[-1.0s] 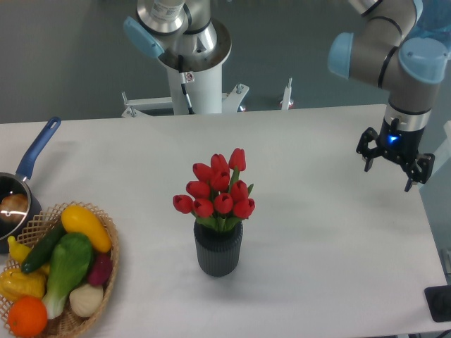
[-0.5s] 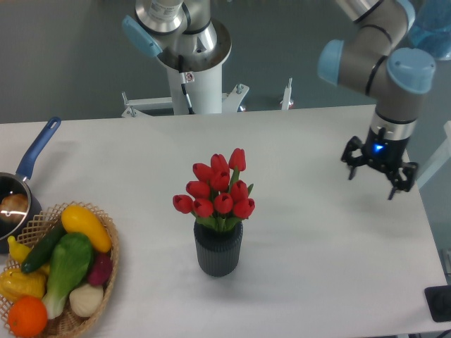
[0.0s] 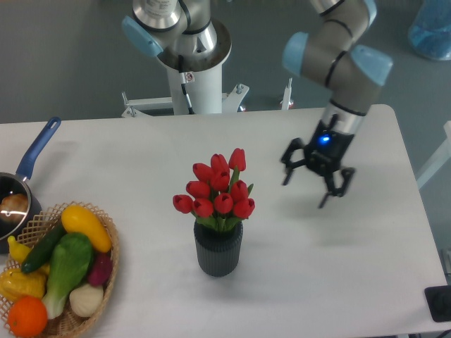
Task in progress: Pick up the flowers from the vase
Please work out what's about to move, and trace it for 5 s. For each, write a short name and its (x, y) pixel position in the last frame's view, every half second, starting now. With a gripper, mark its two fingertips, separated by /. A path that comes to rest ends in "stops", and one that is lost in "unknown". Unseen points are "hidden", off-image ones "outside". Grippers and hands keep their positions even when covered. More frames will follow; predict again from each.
red tulip bouquet: (216, 200) (216, 200) (211, 203) (203, 207) (199, 204) (205, 192) (204, 173) (201, 132) (263, 148) (325, 164) (360, 173)
gripper: (320, 203)/(286, 183) (266, 221)/(236, 195) (241, 220)/(211, 192) (221, 220)/(200, 200) (215, 207)/(215, 207) (226, 198)/(226, 198) (227, 178)/(227, 178) (216, 144)/(216, 144) (316, 115)/(316, 115) (381, 142)/(381, 142) (372, 186)/(372, 186)

